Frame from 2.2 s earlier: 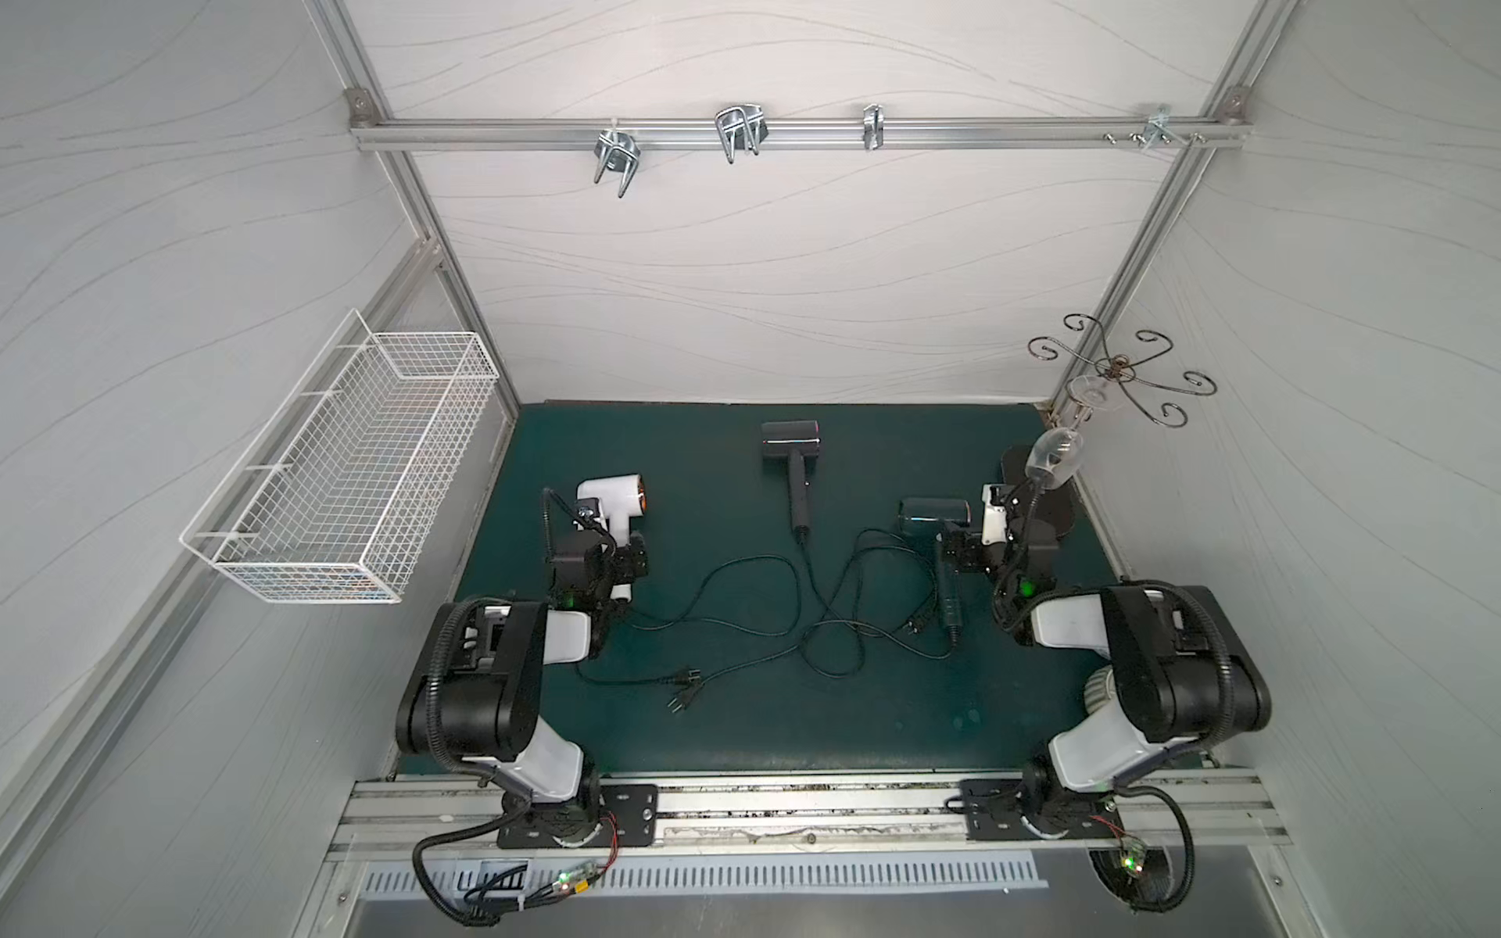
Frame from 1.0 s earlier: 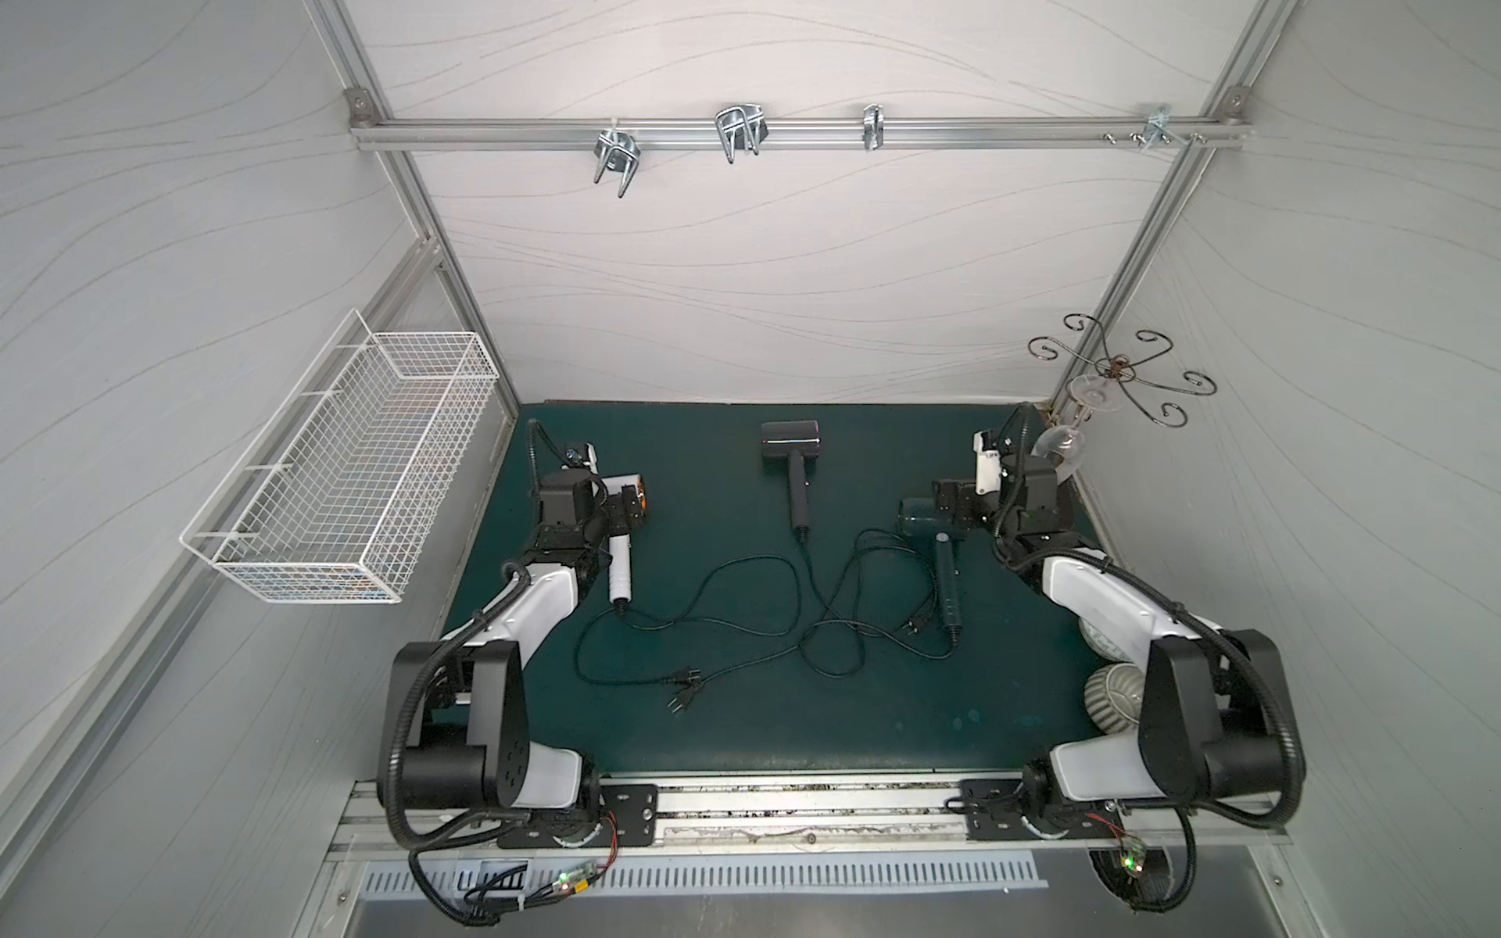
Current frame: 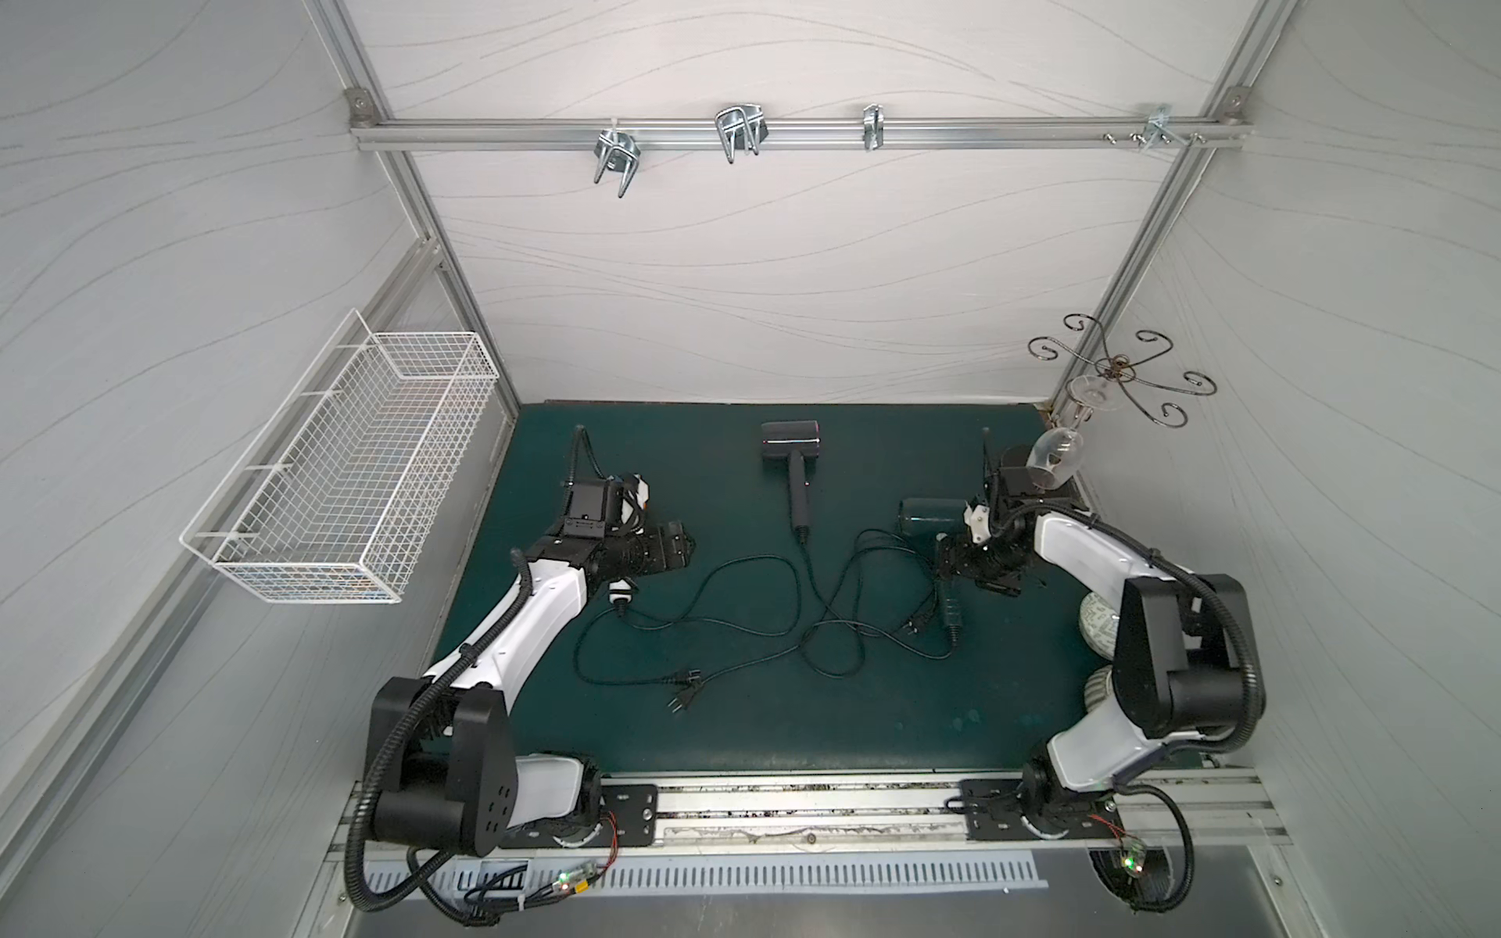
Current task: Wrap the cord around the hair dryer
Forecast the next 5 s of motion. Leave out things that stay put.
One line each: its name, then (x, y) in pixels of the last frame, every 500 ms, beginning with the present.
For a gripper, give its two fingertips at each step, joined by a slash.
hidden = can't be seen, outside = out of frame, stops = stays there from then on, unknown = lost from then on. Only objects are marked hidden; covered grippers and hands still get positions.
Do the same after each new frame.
dark green hair dryer: (941, 553) (947, 551) (947, 549) (939, 543) (902, 532) (847, 540) (823, 564) (806, 566) (795, 566) (789, 563) (776, 524)
left gripper: (690, 556)/(687, 537) (699, 556)/(697, 539) (702, 557)/(700, 541) (706, 546)/(704, 531) (718, 529)/(713, 522) (743, 522)/(734, 524) (766, 526)/(754, 529) (780, 532)/(765, 537) (785, 537)/(772, 542) (786, 538)/(775, 544) (775, 503)/(766, 511)
right gripper: (938, 563)/(943, 544) (947, 565)/(954, 549) (944, 573)/(962, 565) (937, 575)/(957, 569) (917, 574)/(933, 565) (889, 586)/(900, 574) (873, 600)/(881, 585) (860, 600)/(867, 584) (851, 599)/(858, 581) (845, 598)/(852, 577) (862, 579)/(867, 559)

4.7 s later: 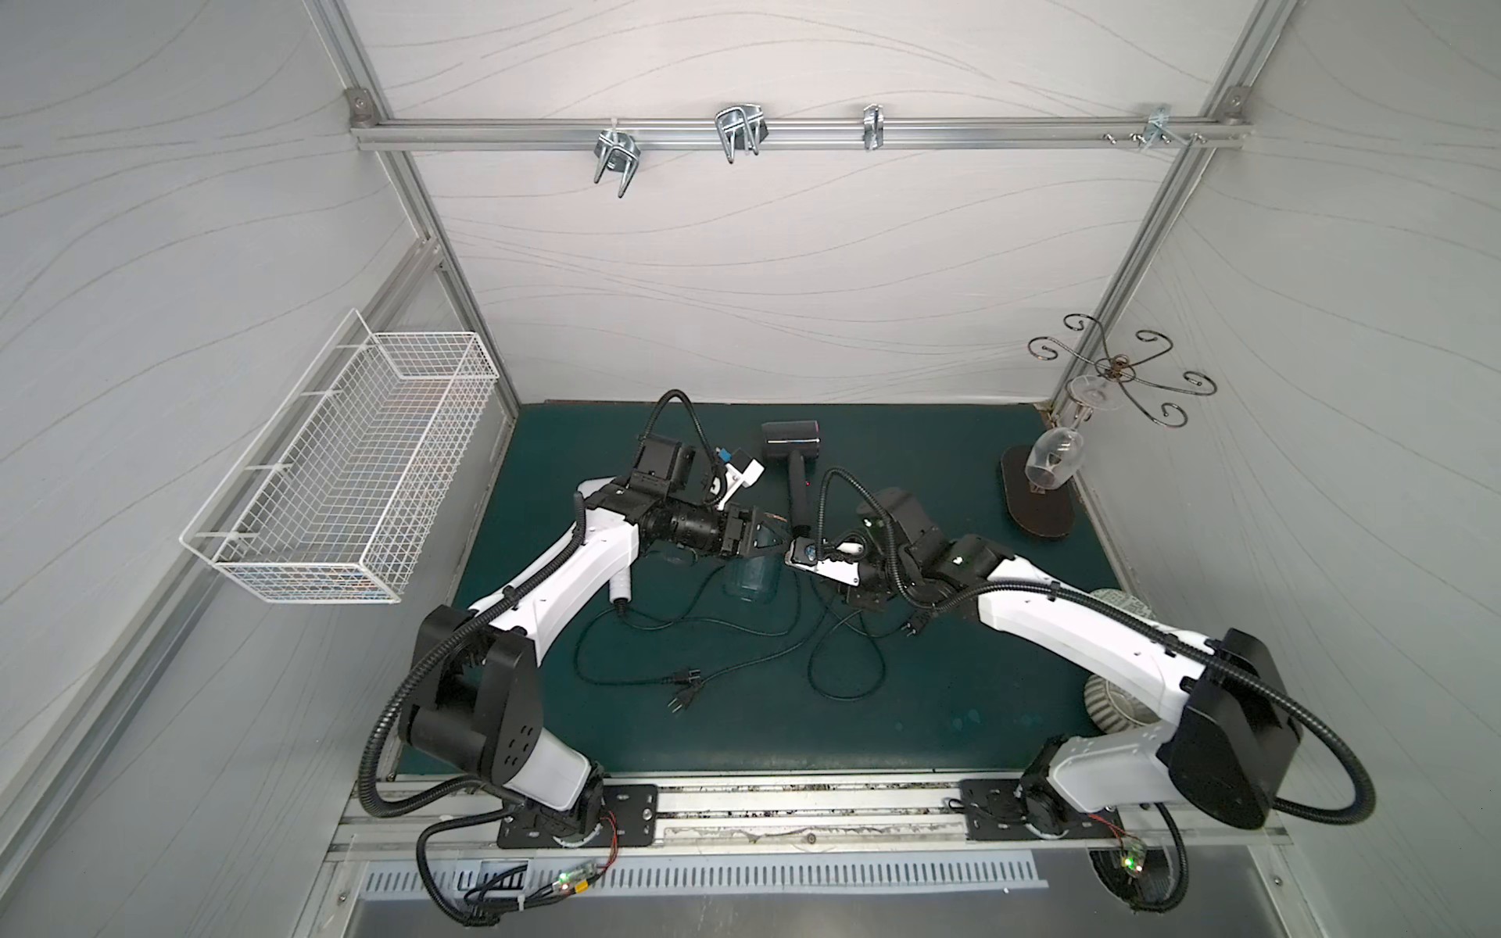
dark green hair dryer: (788, 560) (766, 492) (753, 444) (752, 415) (755, 372) (748, 365) (741, 353) (735, 342) (725, 343) (720, 377) (739, 442)
left gripper: (786, 537)/(776, 544) (767, 474)/(757, 482) (752, 433)/(744, 442) (748, 406)/(741, 417) (748, 363)/(741, 377) (741, 356)/(734, 370) (734, 346)/(728, 361) (728, 336)/(723, 352) (717, 336)/(712, 353) (710, 366)/(705, 381) (726, 428)/(722, 439)
right gripper: (844, 598)/(851, 575) (878, 563)/(881, 545) (883, 562)/(885, 548) (872, 563)/(876, 549) (880, 530)/(885, 516) (891, 523)/(895, 511) (884, 526)/(888, 514) (876, 529)/(881, 517) (872, 527)/(876, 518) (870, 519)/(875, 515) (873, 499)/(878, 494)

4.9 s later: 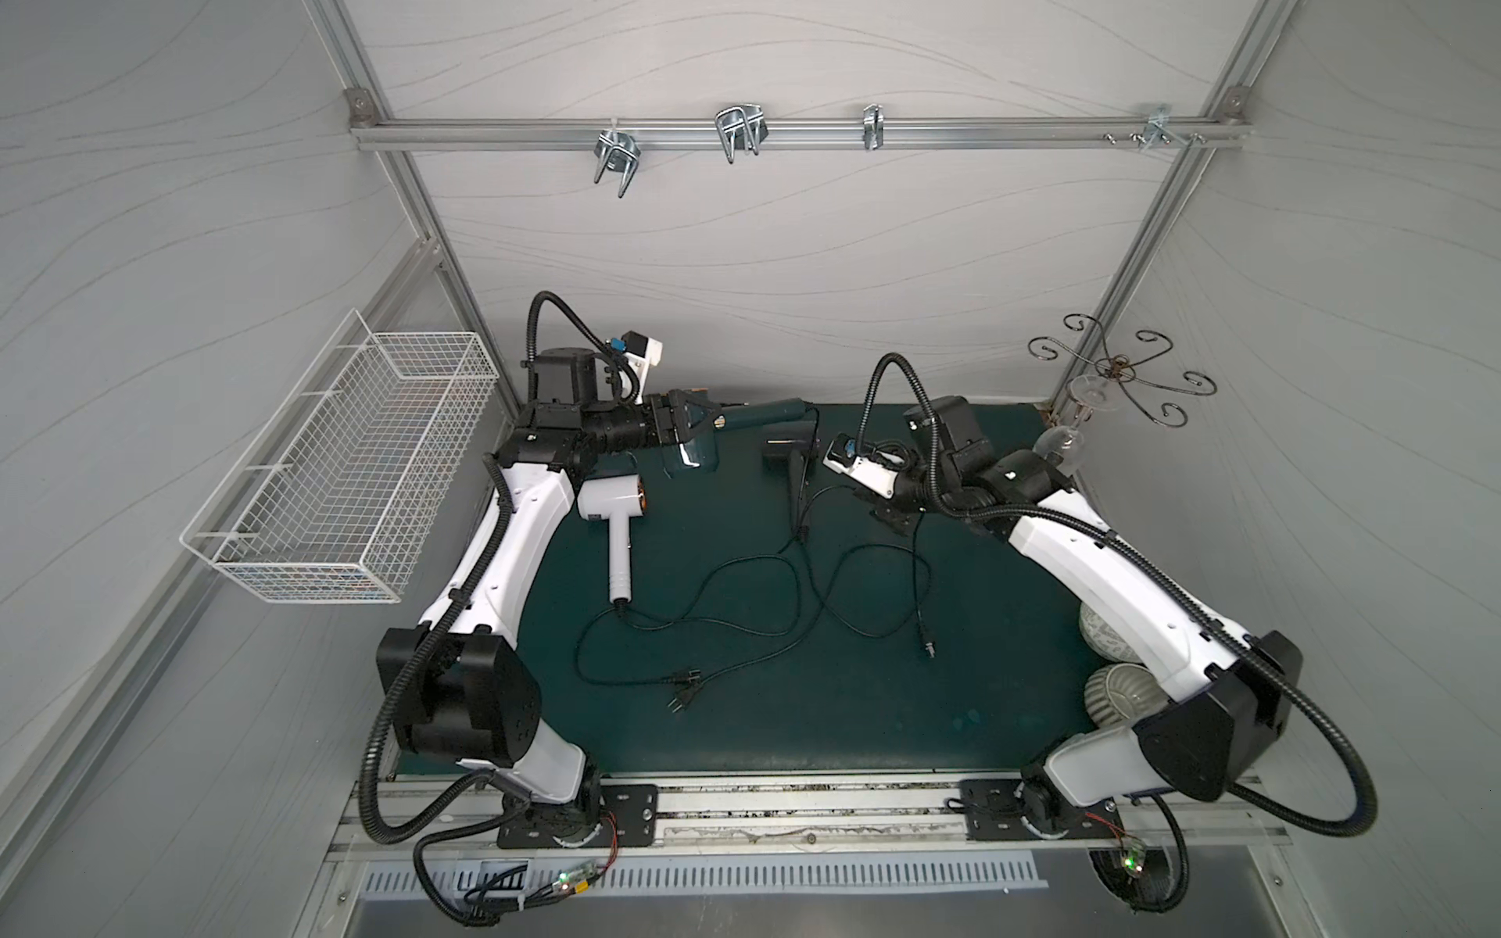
dark green hair dryer: (729, 427) (768, 482) (798, 521) (825, 492) (829, 445) (797, 389) (780, 379) (773, 379) (770, 399) (771, 431) (775, 454)
left gripper: (718, 413)/(713, 424) (750, 470)/(745, 480) (782, 510)/(776, 518) (801, 483)/(793, 491) (799, 435)/(792, 445) (769, 385)/(765, 394) (750, 373)/(747, 384) (744, 372)/(742, 384) (743, 392)/(741, 403) (747, 423)/(745, 432) (754, 444)/(751, 454)
right gripper: (870, 511)/(875, 507) (880, 464)/(885, 460) (893, 417)/(897, 413) (904, 417)/(907, 413) (905, 444)/(907, 439) (875, 497)/(877, 492) (836, 562)/(840, 557) (822, 597)/(827, 592) (827, 561)/(831, 555) (847, 489)/(851, 482) (872, 421)/(877, 414)

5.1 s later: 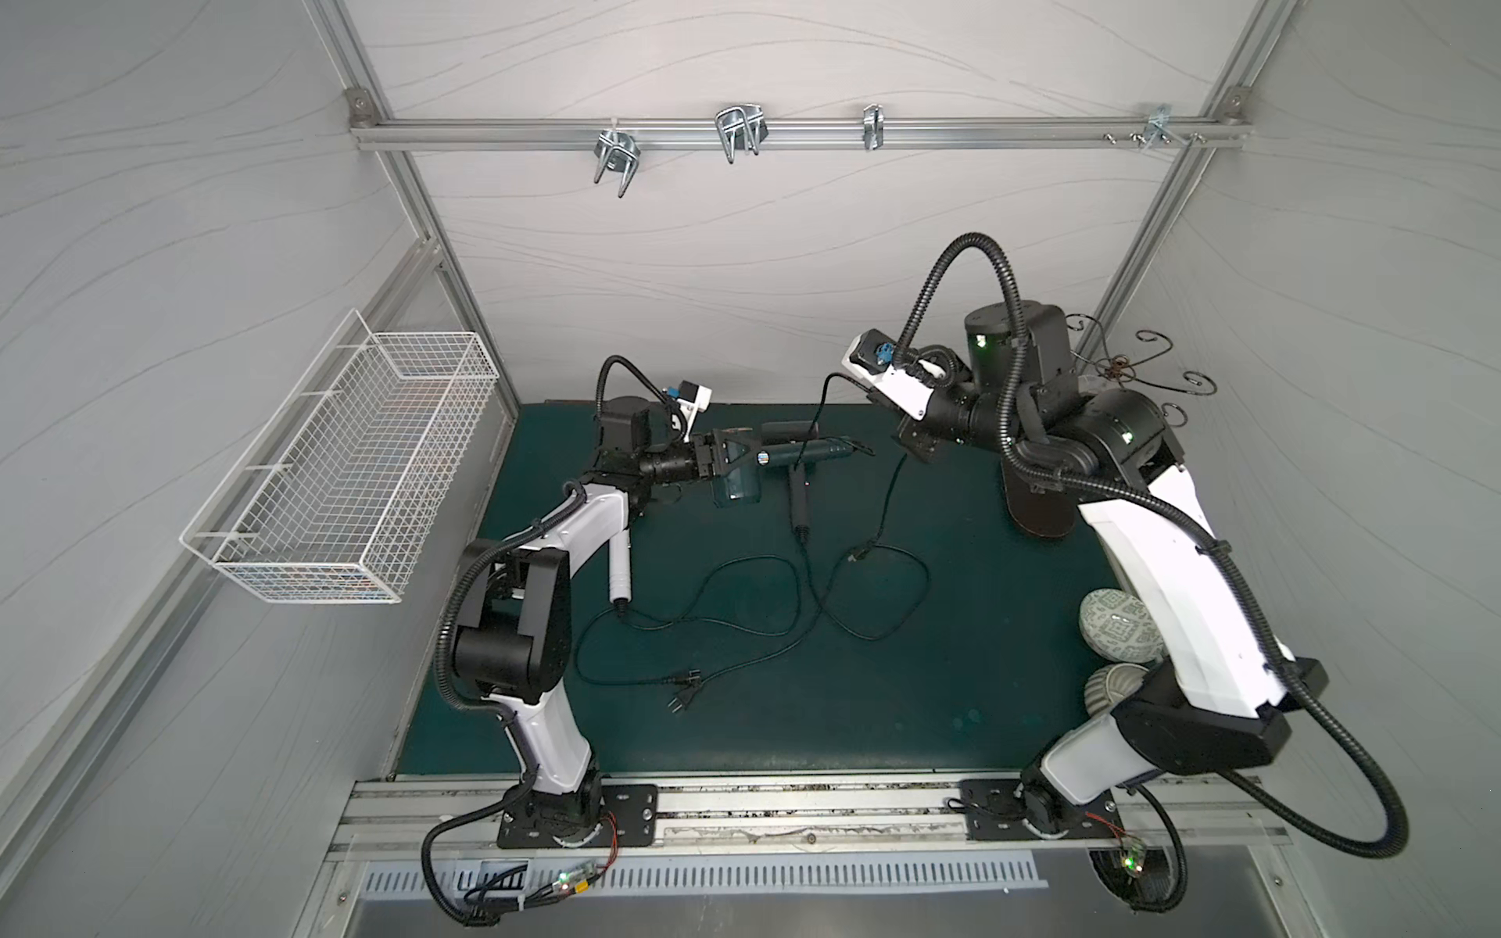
dark green hair dryer: (776, 457) (790, 492) (840, 528) (858, 455) (802, 392) (766, 387) (769, 432) (792, 470) (822, 485) (849, 475) (847, 419)
left gripper: (755, 448)/(753, 457) (774, 481)/(769, 490) (823, 514)/(816, 521) (826, 446)/(818, 455) (769, 383)/(766, 394) (741, 378)/(738, 390) (753, 421)/(749, 431) (773, 460)/(769, 469) (801, 477)/(794, 485) (826, 467)/(817, 475) (817, 404)/(810, 416)
right gripper: (877, 408)/(882, 401) (898, 375)/(903, 368) (908, 361)/(912, 354) (915, 394)/(917, 389) (878, 472)/(880, 467) (849, 488)/(852, 481) (861, 446)/(864, 439) (886, 397)/(888, 390) (904, 377)/(906, 371) (912, 386)/(914, 381) (896, 433)/(899, 428)

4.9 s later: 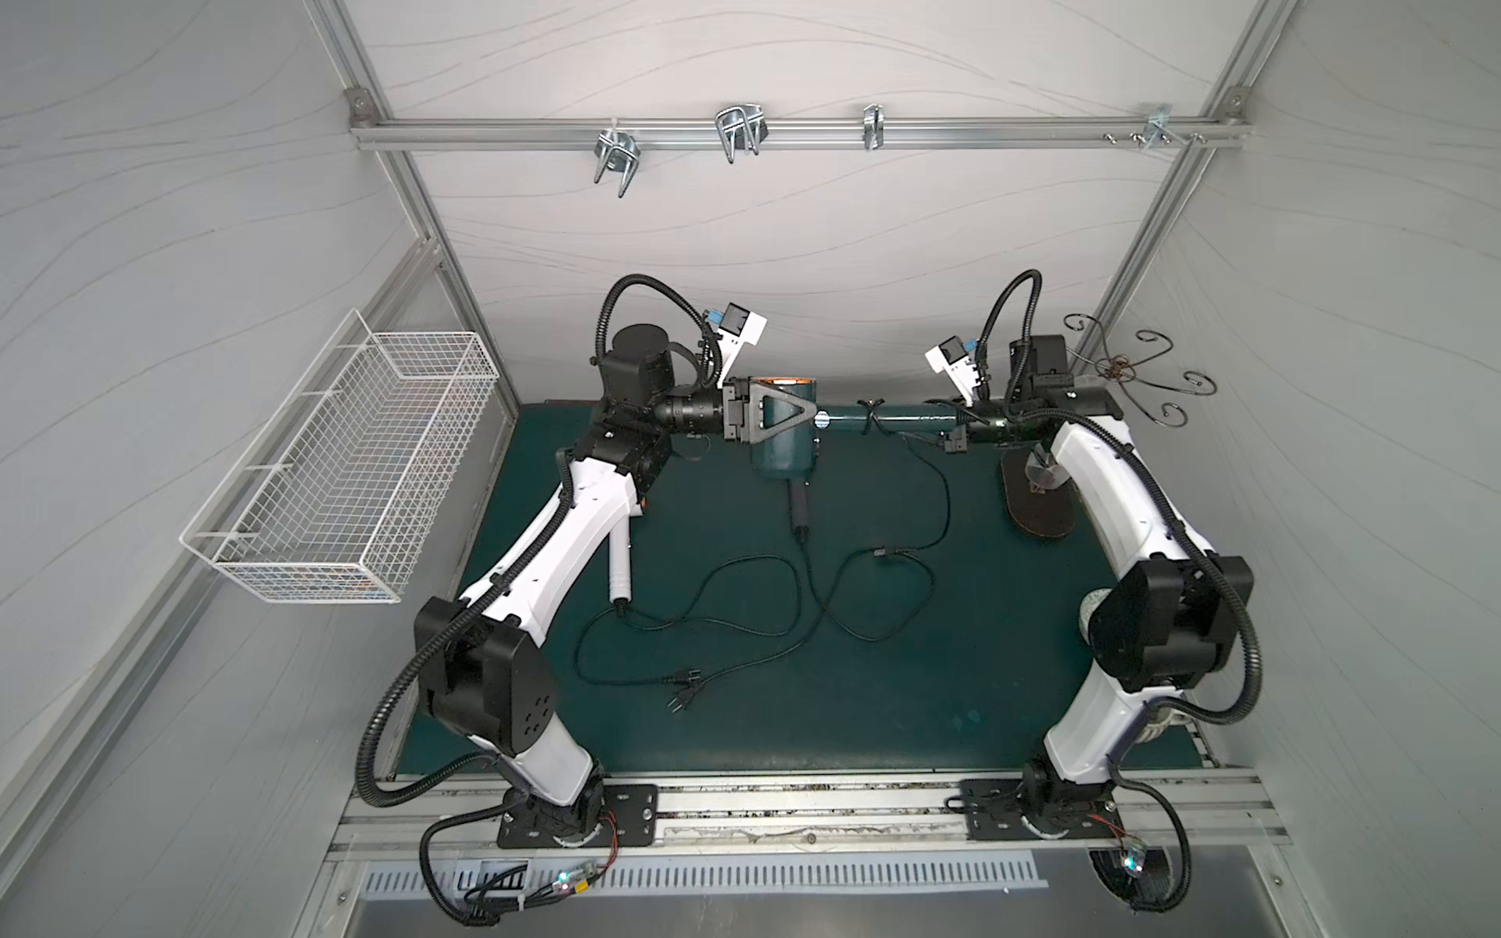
dark green hair dryer: (847, 424) (847, 396) (845, 371) (837, 362) (835, 361) (833, 361) (831, 359) (823, 356) (772, 317) (741, 327) (711, 338)
left gripper: (816, 410)/(809, 422) (818, 380)/(811, 394) (811, 360)/(804, 374) (804, 355)/(796, 369) (802, 354)/(795, 368) (800, 354)/(793, 368) (798, 352)/(791, 366) (793, 347)/(786, 361) (743, 310)/(739, 326) (717, 318)/(714, 334) (691, 327)/(690, 342)
right gripper: (901, 429)/(903, 424) (879, 448)/(882, 443) (864, 477)/(866, 471) (889, 496)/(893, 485) (915, 505)/(919, 492) (874, 552)/(879, 536) (850, 555)/(858, 543) (844, 558)/(851, 551) (856, 577)/(861, 570) (868, 567)/(872, 560) (880, 557)/(884, 550)

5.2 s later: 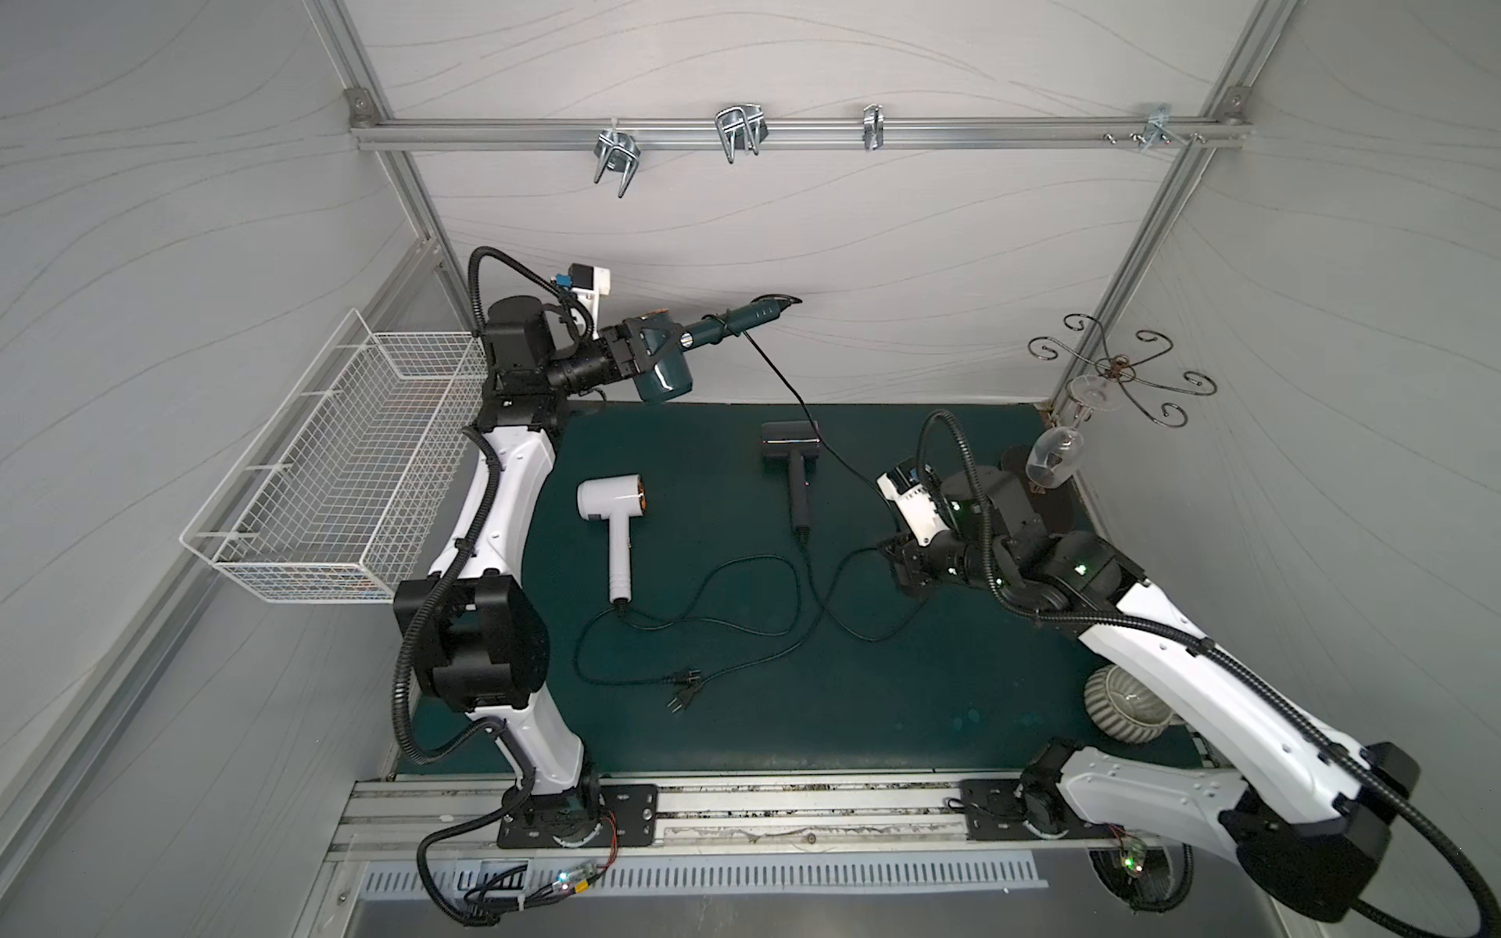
dark green hair dryer: (699, 342) (736, 403) (786, 472) (856, 534) (862, 500) (851, 443) (809, 396) (779, 388) (785, 446) (812, 513) (845, 533)
left gripper: (680, 331)/(680, 345) (721, 387)/(717, 399) (769, 453)/(764, 462) (840, 515)/(831, 523) (839, 485)/(831, 494) (821, 432)/(814, 443) (780, 386)/(774, 398) (753, 380)/(749, 392) (765, 435)/(760, 445) (795, 503)/(789, 510) (829, 522)/(820, 528)
right gripper: (884, 553)/(889, 546) (880, 503)/(885, 496) (896, 465)/(900, 458) (906, 386)/(910, 379) (905, 417)/(909, 410) (902, 476)/(905, 469) (877, 533)/(879, 526) (858, 554)/(862, 547) (859, 520)/(864, 513) (871, 458)/(875, 451) (879, 444)/(885, 433)

